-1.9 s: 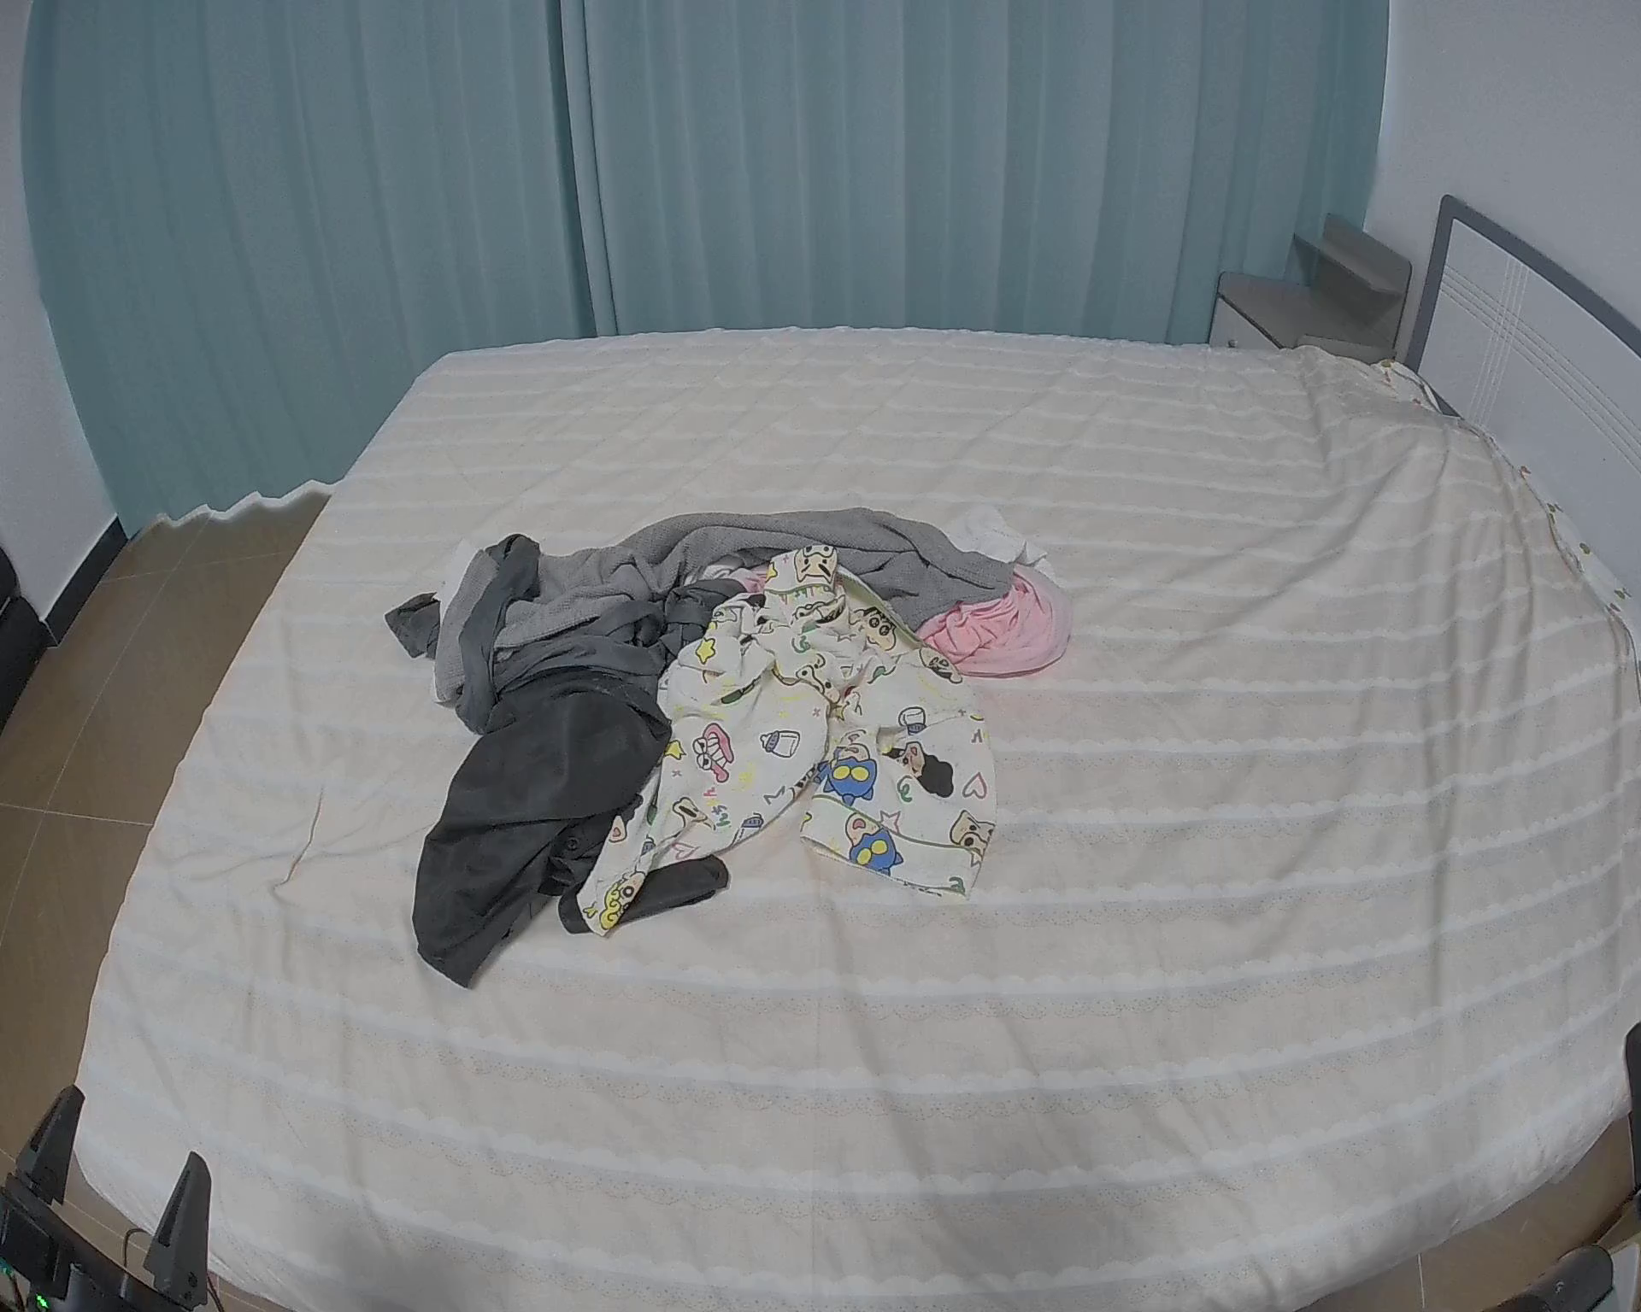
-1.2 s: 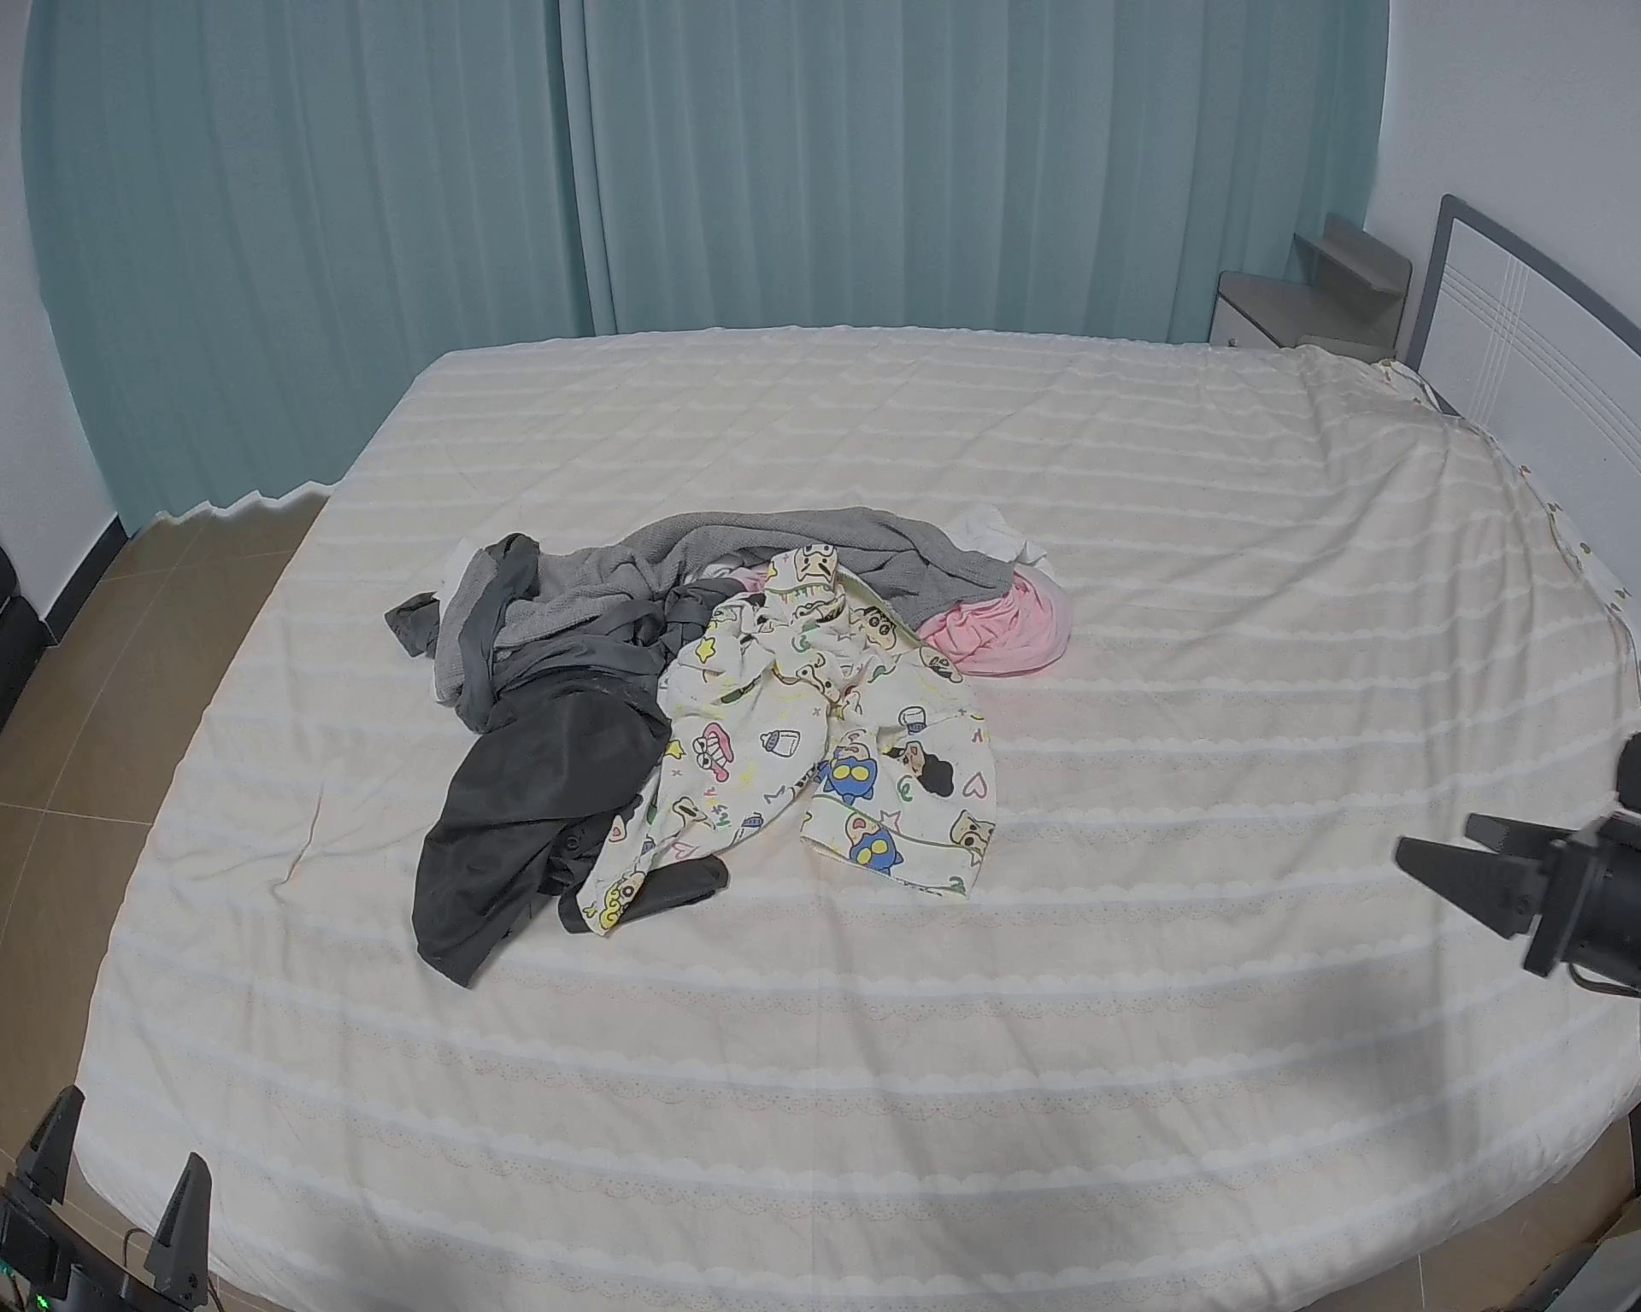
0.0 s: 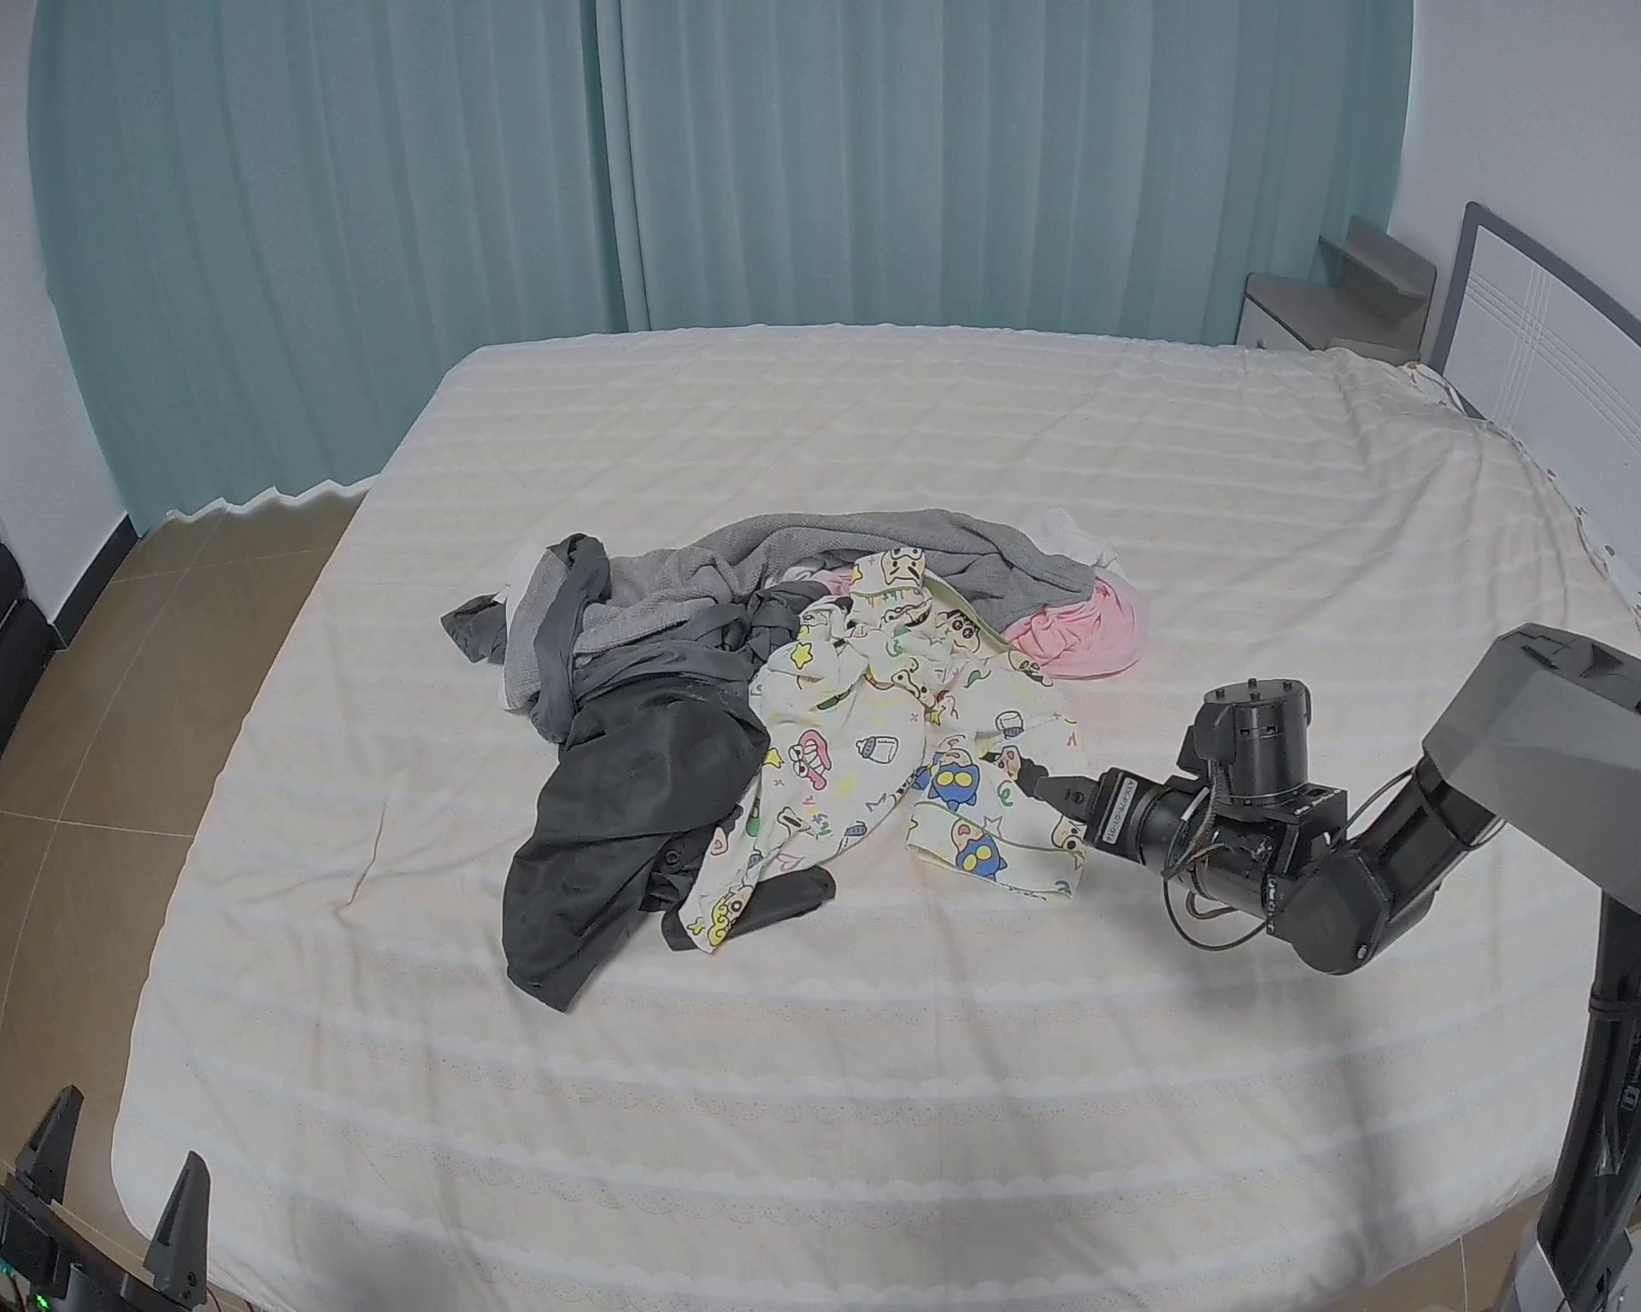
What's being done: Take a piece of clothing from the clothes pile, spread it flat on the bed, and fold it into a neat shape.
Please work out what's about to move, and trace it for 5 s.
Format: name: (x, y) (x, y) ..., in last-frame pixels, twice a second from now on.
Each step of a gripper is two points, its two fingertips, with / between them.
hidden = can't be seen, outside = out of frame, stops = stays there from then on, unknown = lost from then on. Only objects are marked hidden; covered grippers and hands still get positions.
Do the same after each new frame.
white cartoon-print pajama top: (890, 743) (890, 743) (890, 743) (890, 743) (888, 743) (908, 746) (933, 749) (997, 785) (1052, 789) (1096, 784) (1138, 791)
robot's left gripper: (78, 1100)/(192, 1166) (78, 1100)/(192, 1166) (78, 1100)/(192, 1166) (78, 1100)/(192, 1166) (78, 1100)/(192, 1166) (77, 1099)/(193, 1167) (71, 1088)/(190, 1166) (57, 905)/(158, 1106) (417, 1026)/(502, 1210) (574, 988)/(665, 1144) (741, 1114)/(842, 1255)
robot's right gripper: (1040, 775)/(1135, 811) (1012, 790)/(1102, 823) (972, 801)/(1063, 831) (1000, 815)/(1009, 817) (1030, 811)/(1033, 813) (1055, 762)/(1059, 763) (1118, 603)/(1121, 605) (1172, 517)/(1173, 520) (1156, 455)/(1156, 457) (1247, 327)/(1242, 330) (1315, 280)/(1306, 285)

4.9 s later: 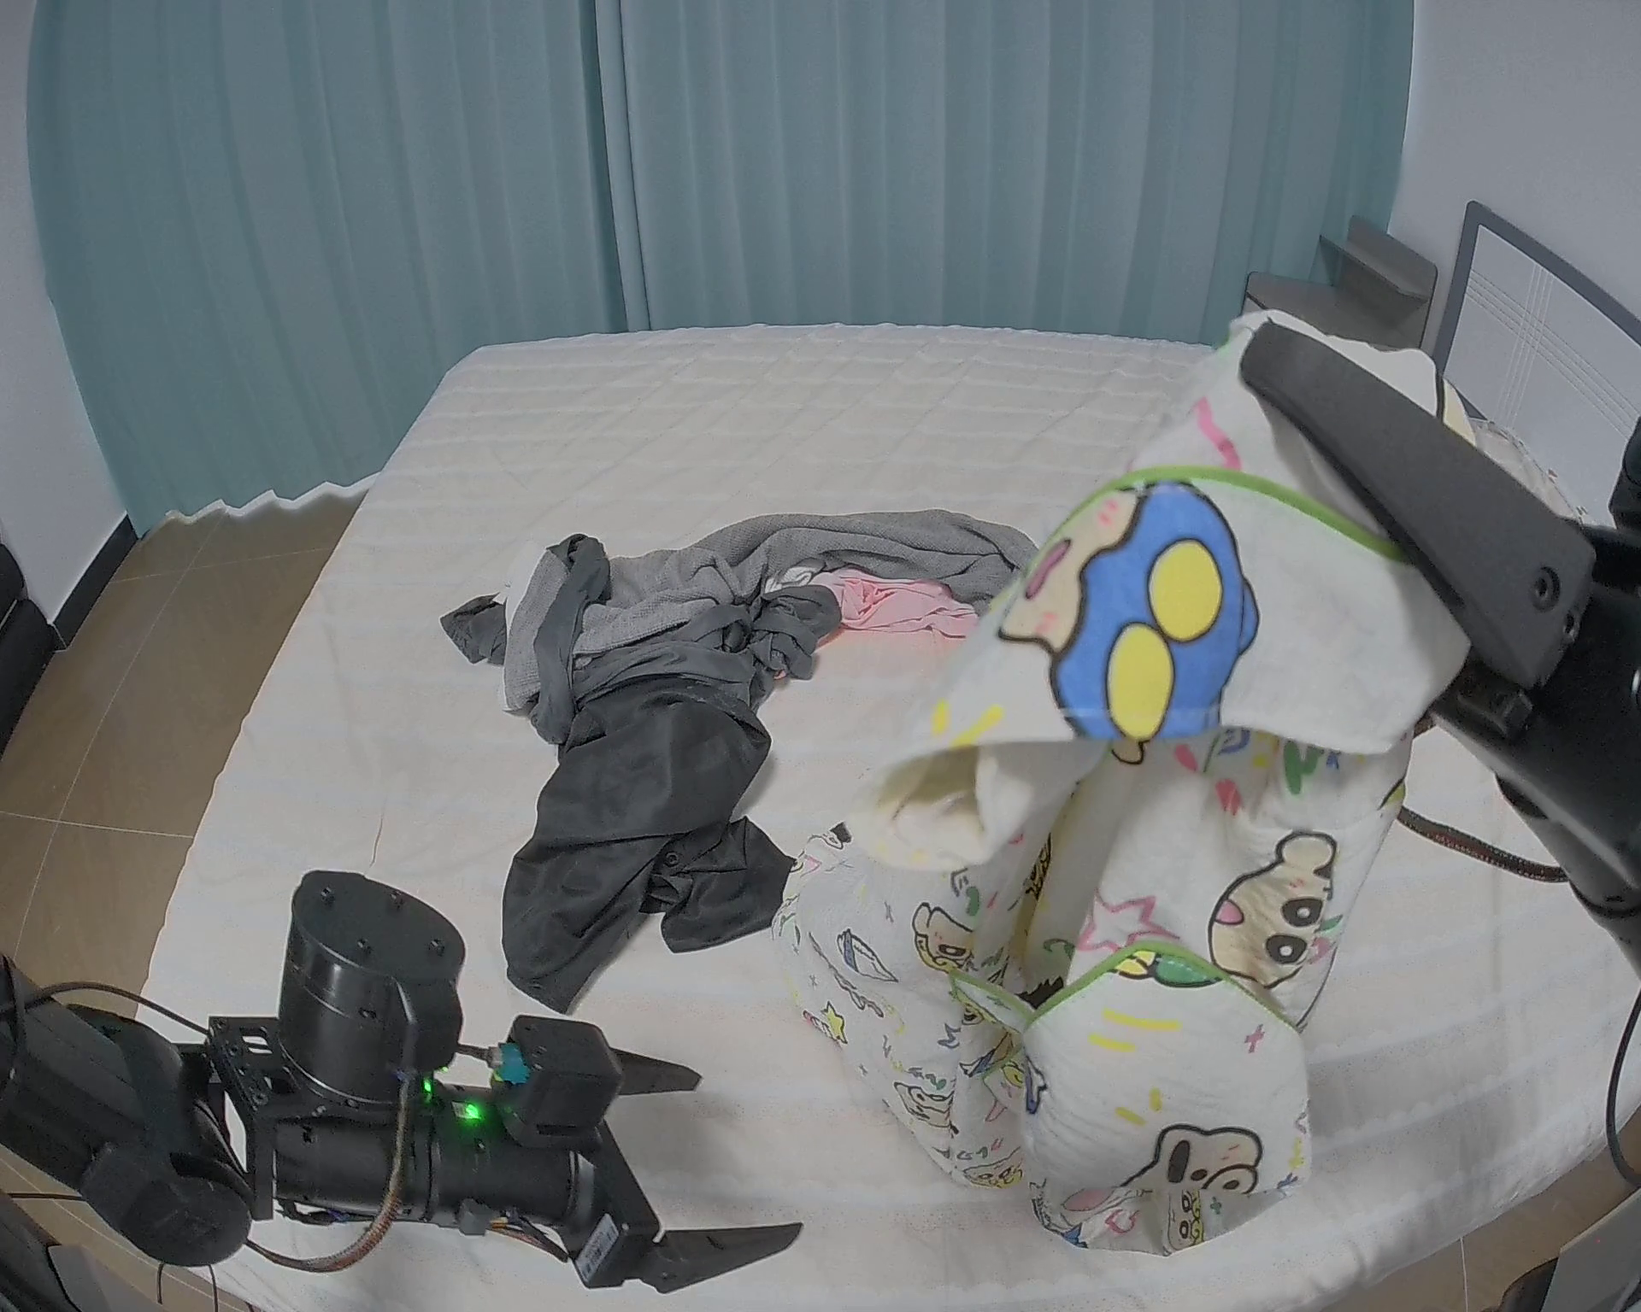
white cartoon-print pajama top: (1138, 794) (1138, 779) (1110, 729) (1051, 625) (1056, 619) (1077, 641) (1094, 682) (1090, 739) (1072, 782) (1082, 810) (1128, 743)
robot's left gripper: (705, 1091)/(802, 1235) (811, 1110)/(927, 1233) (852, 1074)/(981, 1174) (838, 1038)/(978, 1123) (810, 1030)/(952, 1110) (868, 1075)/(874, 1078) (840, 1062)/(847, 1065) (801, 1089)/(807, 1093) (790, 1118)/(797, 1122) (730, 1065)/(874, 1159) (782, 1113)/(928, 1214)
robot's right gripper: (1315, 283)/(1306, 288) (1308, 252)/(1300, 258) (1272, 128)/(1264, 139) outside outside (1161, 23)/(1160, 34) (1270, 130)/(1269, 138) (1305, 198)/(1305, 203) (1301, 247)/(1302, 252) (1314, 293)/(1313, 299) (1312, 179)/(1309, 187)

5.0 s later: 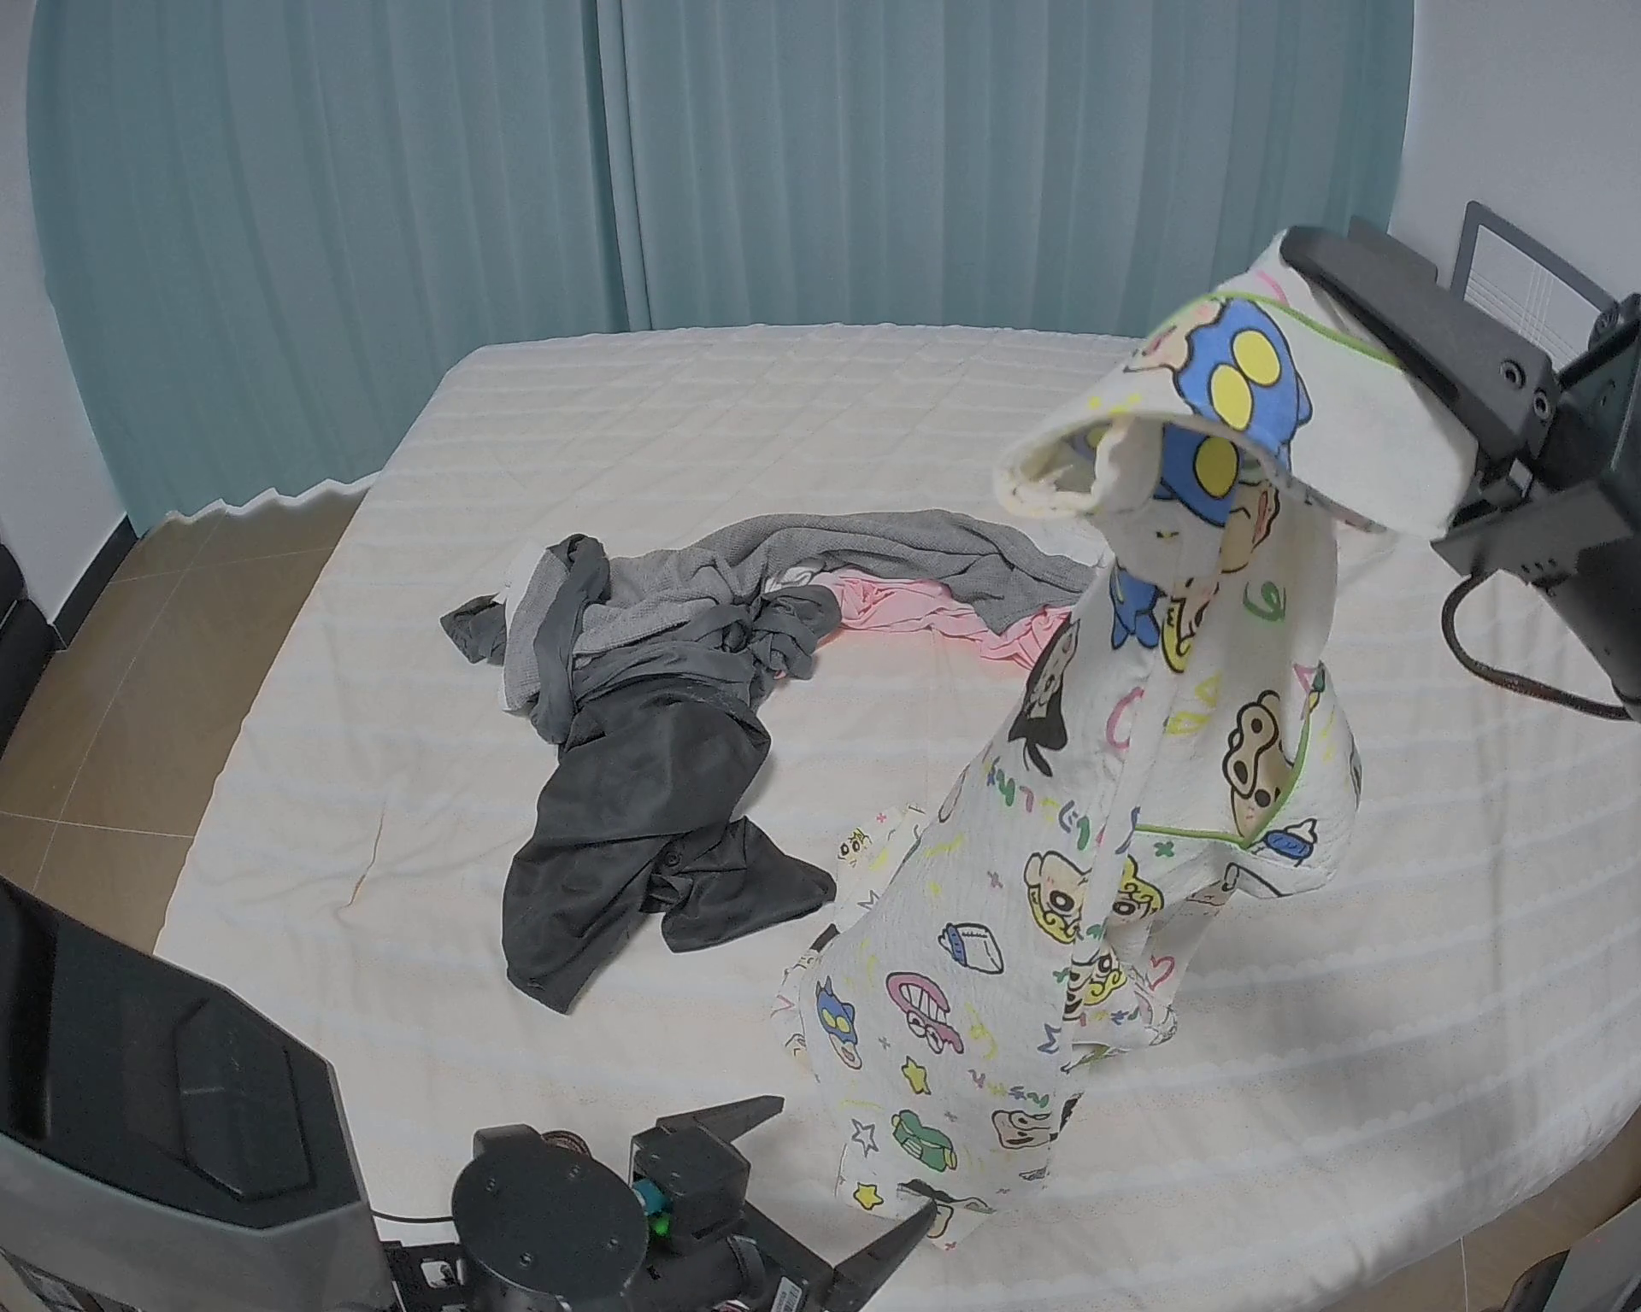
white cartoon-print pajama top: (1128, 743) (1095, 692) (1045, 641) (995, 589) (995, 579) (1023, 605) (1058, 656) (1099, 707) (1073, 697) (1064, 703) (1067, 709)
robot's left gripper: (782, 1113)/(928, 1214) (829, 1136)/(983, 1238) (887, 1101)/(1057, 1184) (825, 1039)/(1002, 1092) (772, 1017)/(944, 1058) (822, 1033)/(830, 1035) (811, 1008)/(820, 1010) (660, 809)/(669, 810) (539, 825)/(548, 826) (526, 803)/(534, 803) (528, 806)/(536, 807)
robot's right gripper: (1312, 179)/(1309, 187) (1198, 150)/(1197, 159) (1079, 99)/(1079, 109) (1036, 1)/(1036, 13) (1068, 1)/(1068, 13) (1125, 39)/(1125, 49) (1195, 140)/(1195, 149) (1430, 202)/(1426, 210) (1538, 194)/(1533, 201) (1549, 194)/(1544, 201) (1545, 208)/(1540, 215)

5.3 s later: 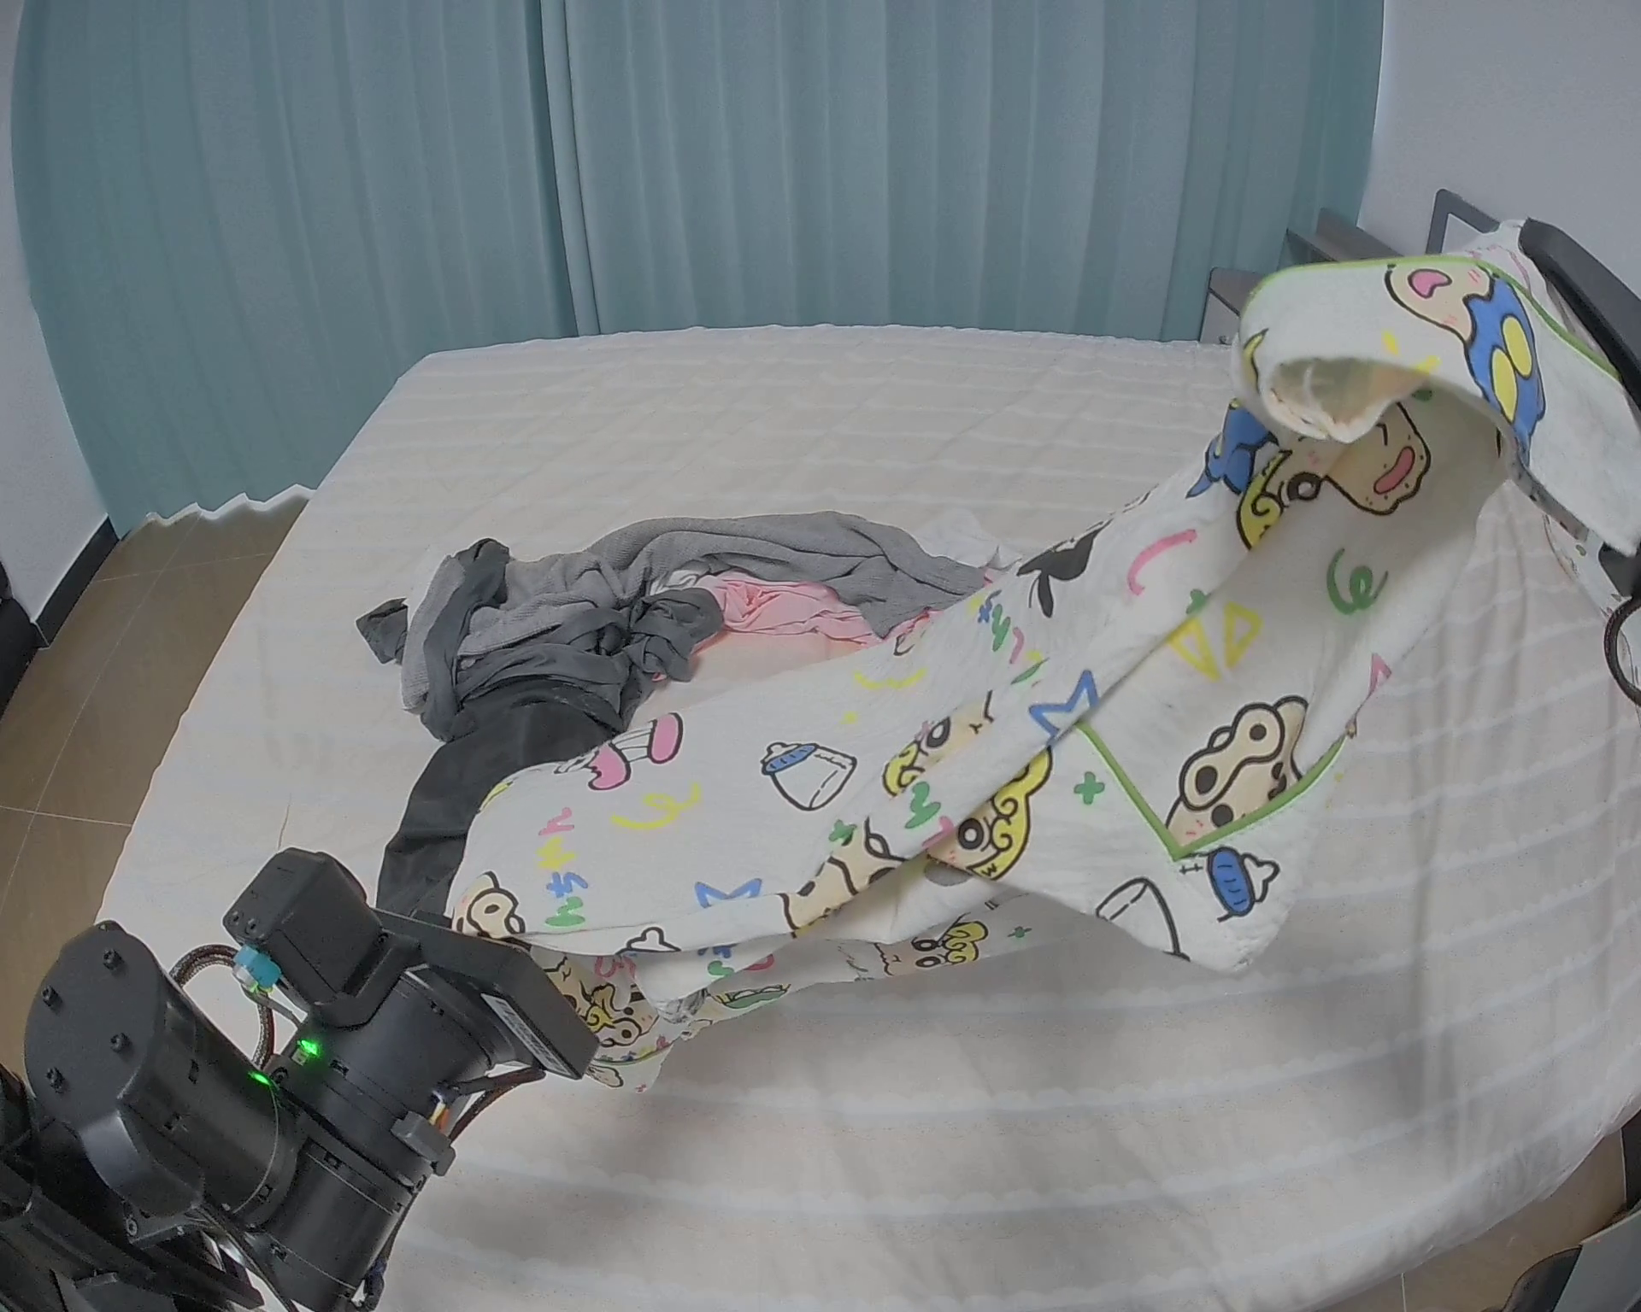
white cartoon-print pajama top: (1072, 710) (1077, 710) (1085, 710) (1092, 708) (1093, 704) (1096, 714) (1093, 716) (1084, 720) (1056, 733) (961, 750) (903, 864)
robot's left gripper: (534, 811)/(542, 812) (538, 816)/(546, 817) (541, 824)/(549, 824) (556, 834)/(565, 835) (558, 836)/(567, 837) (557, 837)/(565, 837) (562, 844)/(570, 845) (562, 844)/(570, 845) (503, 781)/(511, 781) (382, 663)/(389, 663) (445, 771)/(453, 772)
robot's right gripper: (1548, 205)/(1543, 212) (1553, 200)/(1548, 206) (1559, 195)/(1554, 201) (1561, 198)/(1555, 204) (1559, 201)/(1554, 207) (1559, 203)/(1554, 209) (1558, 206)/(1553, 212) (1558, 205)/(1553, 211) (1509, 262)/(1504, 268) (1417, 386)/(1414, 392) (1338, 621)/(1337, 625)

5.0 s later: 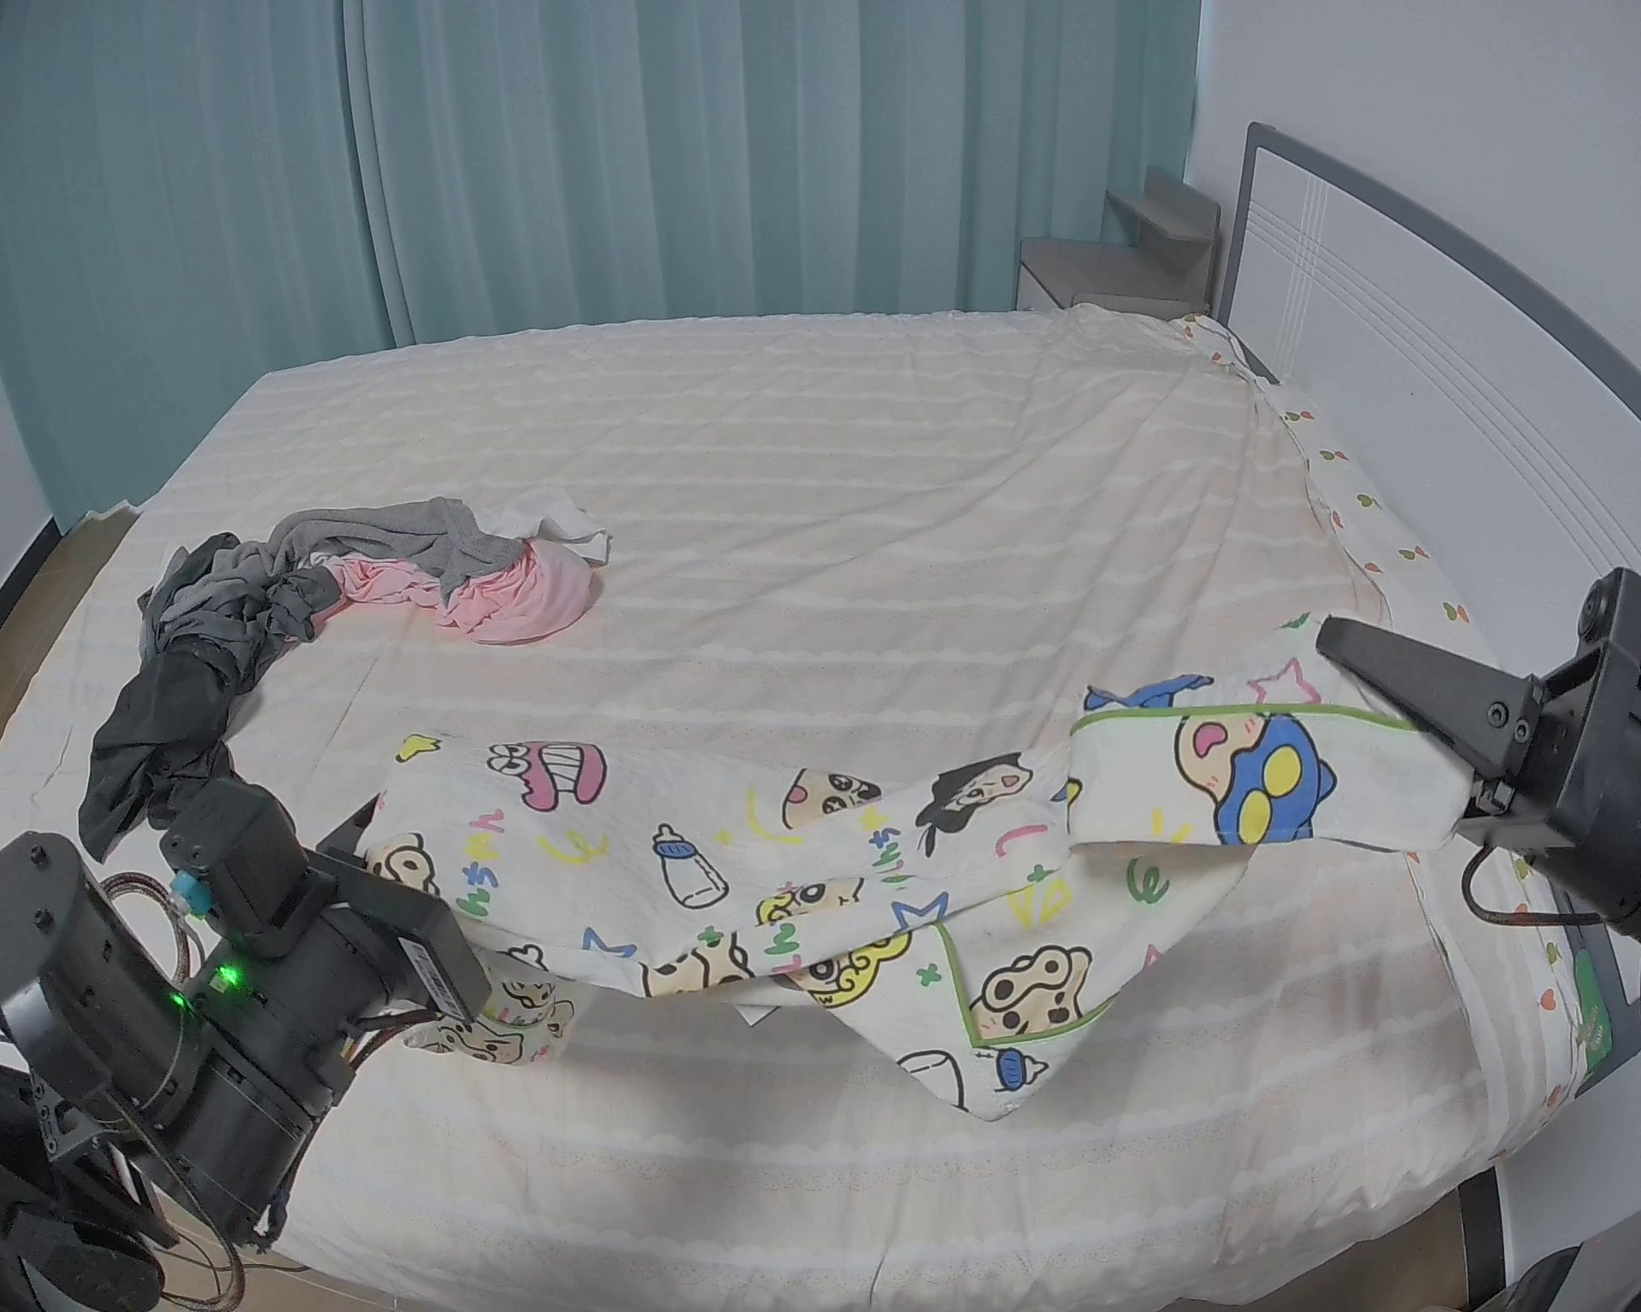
white cartoon-print pajama top: (903, 864) (968, 919) (975, 939) (951, 949) (936, 957) (930, 964) (926, 972) (921, 976) (915, 975) (896, 958) (842, 894)
robot's left gripper: (445, 771)/(453, 772) (656, 873)/(664, 875) (760, 886)/(766, 886) (717, 857)/(855, 859) (700, 837)/(843, 846) (720, 943)/(856, 977) (689, 936)/(821, 990) (705, 991)/(831, 1053) (730, 1002)/(736, 1006) (675, 792)/(681, 795) (676, 538)/(683, 539)
robot's right gripper: (1338, 621)/(1337, 625) (1298, 737)/(1299, 740) (1296, 736)/(1298, 739) (1270, 774)/(1321, 826) (1261, 799)/(1314, 852) (1255, 811)/(1309, 864) (1251, 819)/(1305, 871) stops

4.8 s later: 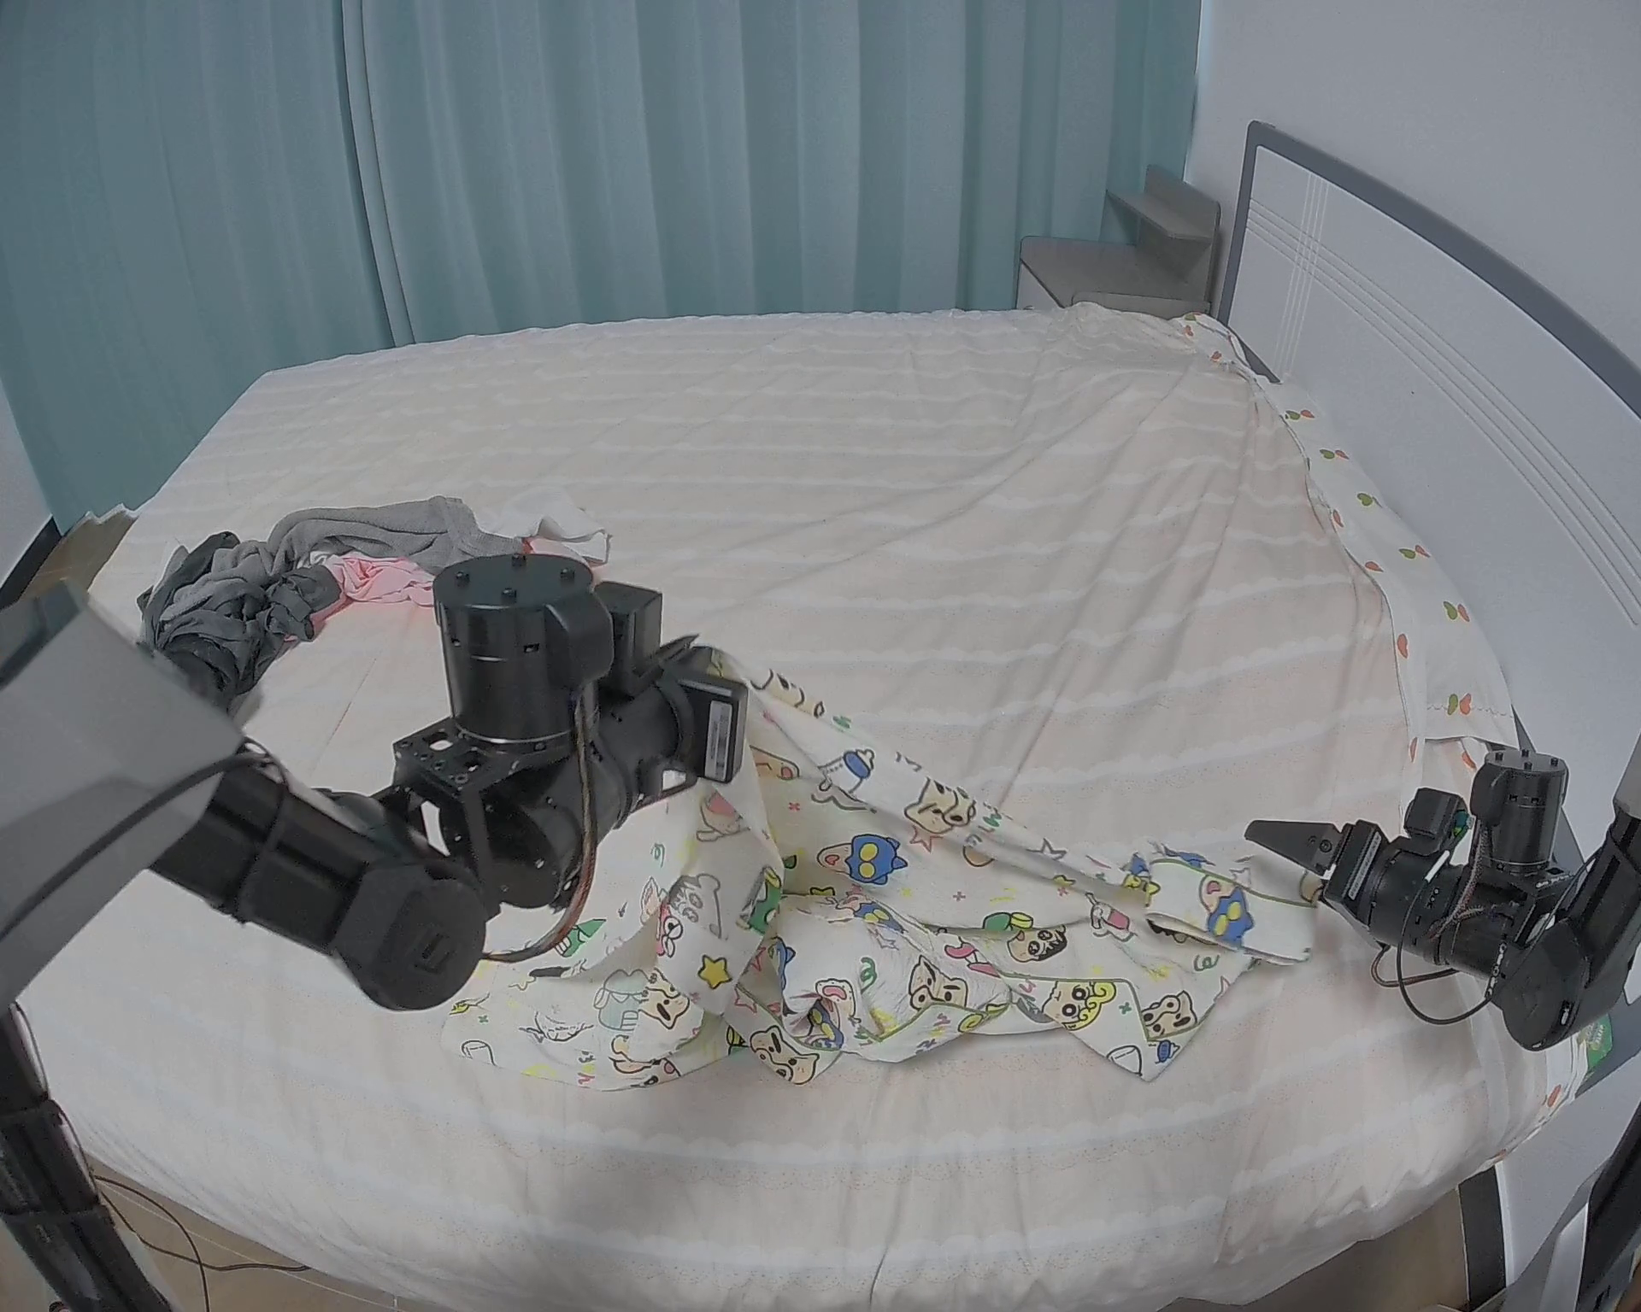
white cartoon-print pajama top: (851, 912) (828, 866) (810, 892) (810, 890) (810, 888) (810, 887) (810, 887) (810, 887) (816, 868) (821, 850) (826, 835)
robot's left gripper: (683, 613)/(690, 615) (662, 472)/(668, 472) (611, 586)/(719, 591) (619, 516)/(745, 509) (626, 661)/(764, 662) (604, 957)/(752, 955) (577, 1055)/(716, 1053) (568, 1065)/(706, 1064) stops
robot's right gripper: (1251, 819)/(1305, 871) (1241, 824)/(1294, 874) (1237, 829)/(1291, 878) (1236, 833)/(1291, 883) (1232, 842)/(1284, 890) (1203, 801)/(1255, 856) (1115, 772)/(1178, 827) (1118, 812)/(1140, 829) (1158, 730)/(1161, 733) (1209, 585)/(1212, 588) (1236, 556)/(1240, 560)

